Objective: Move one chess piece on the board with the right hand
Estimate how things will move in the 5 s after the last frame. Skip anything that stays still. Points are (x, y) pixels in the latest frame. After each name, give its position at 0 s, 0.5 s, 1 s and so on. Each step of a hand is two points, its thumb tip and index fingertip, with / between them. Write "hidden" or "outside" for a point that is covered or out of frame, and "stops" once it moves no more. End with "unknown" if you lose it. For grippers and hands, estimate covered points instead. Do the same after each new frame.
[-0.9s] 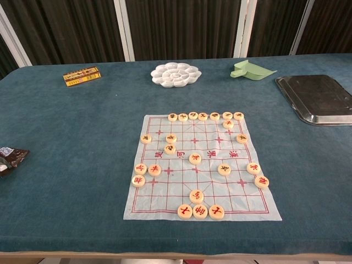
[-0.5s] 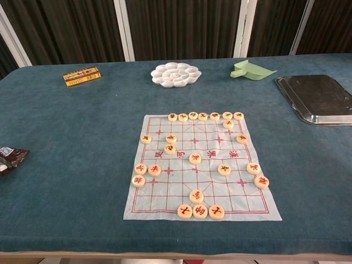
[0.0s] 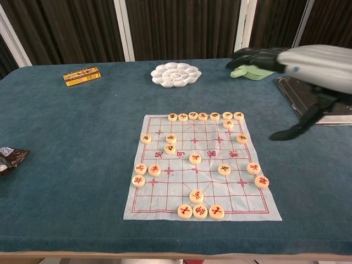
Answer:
round wooden chess piece with red character: (155, 170) (155, 170) (155, 170) (155, 170) (155, 170) (155, 170) (163, 163) (202, 157) (221, 162) (225, 164) (227, 165)
right robot hand: (270, 138)/(227, 67) (186, 163)/(168, 133) (168, 162)/(159, 145) (163, 174)/(156, 158) (157, 177)/(152, 164) (153, 178)/(149, 167) (161, 171)/(157, 160) (202, 165)/(195, 154) (222, 171)/(215, 160) (225, 172)/(219, 161) (227, 172)/(216, 160)

